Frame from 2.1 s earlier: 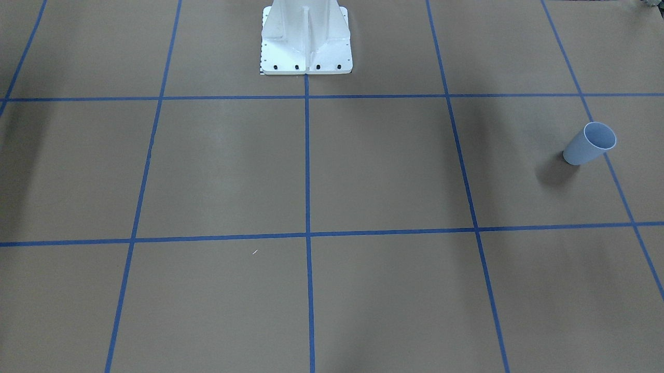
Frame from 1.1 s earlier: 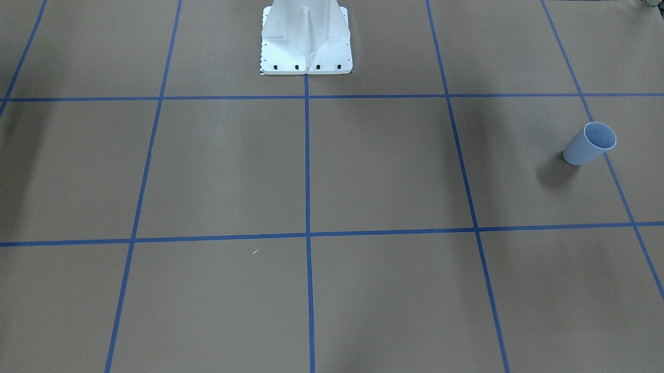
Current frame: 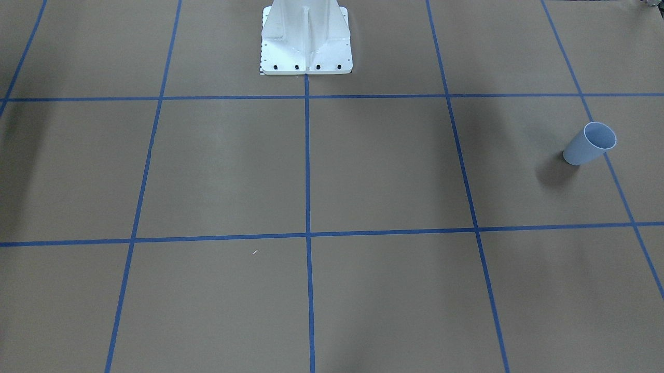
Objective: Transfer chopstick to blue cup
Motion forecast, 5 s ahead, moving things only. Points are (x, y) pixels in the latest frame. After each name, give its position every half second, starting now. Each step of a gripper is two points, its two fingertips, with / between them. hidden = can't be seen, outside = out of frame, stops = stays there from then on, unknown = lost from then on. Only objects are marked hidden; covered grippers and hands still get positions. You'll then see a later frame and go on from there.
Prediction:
blue cup: (589, 144) (589, 144) (589, 144) (589, 144) (589, 144) (587, 145) (584, 146) (557, 153) (484, 168) (412, 184) (353, 195)
robot's left gripper: outside outside/(645, 138) outside/(632, 126) (652, 137)/(618, 133) (641, 148)/(608, 143) (631, 149)/(599, 144) (612, 149)/(601, 147) (596, 155)/(594, 154) (566, 192)/(564, 192) (434, 189)/(432, 190) (360, 196)/(358, 196)

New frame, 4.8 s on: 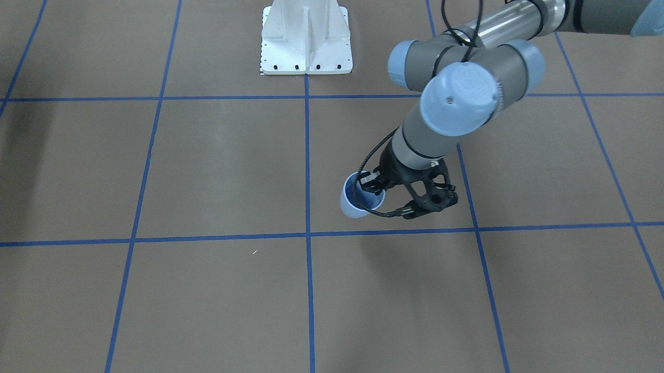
blue cup: (361, 195) (336, 196) (312, 197) stops
robot's left gripper: (372, 191)/(370, 192) (341, 200)/(339, 201) (329, 193)/(327, 193) (331, 184)/(307, 189) (354, 184)/(313, 191) (367, 181)/(326, 187) (373, 180)/(332, 187) stops

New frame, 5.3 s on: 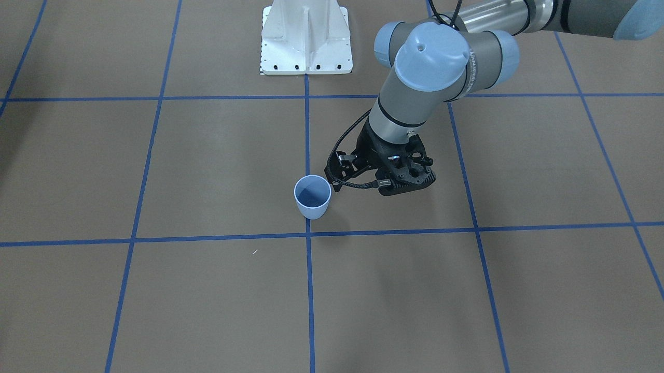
pink chopstick: hidden hidden hidden hidden hidden hidden hidden hidden (43, 172) (172, 154) (242, 156)
robot's left gripper: (377, 180)/(337, 187) (377, 178)/(337, 184) (376, 176)/(336, 182) (375, 174)/(335, 180) (378, 174)/(339, 180) (380, 175)/(340, 181) (386, 178)/(346, 183) (463, 207)/(419, 208) (552, 217)/(508, 215) (602, 214)/(558, 209) (611, 211)/(568, 208)
robot's right gripper: outside outside outside outside outside outside outside outside outside (170, 143)/(164, 143) (256, 156)/(250, 157)

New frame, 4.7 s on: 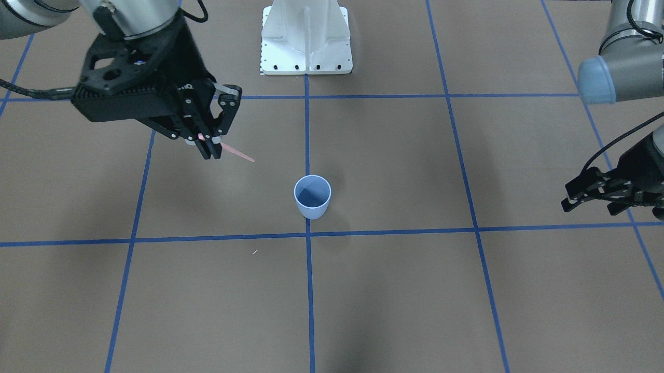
pink chopstick: (226, 147) (254, 162) (281, 177) (302, 189) (304, 193) (307, 196) (312, 204) stops
robot's left gripper: (608, 212)/(565, 208) (615, 213)/(572, 210) (620, 216)/(577, 212) (621, 216)/(578, 212) (621, 214)/(578, 211) (621, 214)/(578, 211) (620, 214)/(578, 211) (621, 214)/(579, 210) (627, 211)/(585, 209) (651, 204)/(610, 203) outside/(657, 177)
robot's right gripper: (213, 144)/(206, 144) (277, 163)/(271, 164) (298, 186)/(292, 187) (308, 185)/(303, 185) (309, 185)/(304, 185) (306, 191)/(301, 192) (320, 189)/(288, 196) (292, 182)/(238, 192) (99, 193)/(39, 205) outside outside

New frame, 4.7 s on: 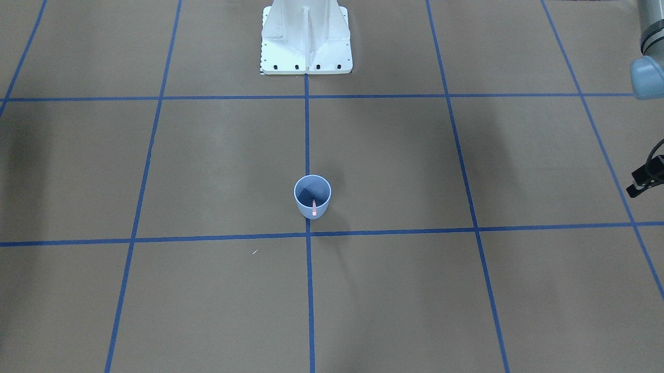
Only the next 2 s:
robot's left gripper: outside/(631, 195) outside outside outside outside

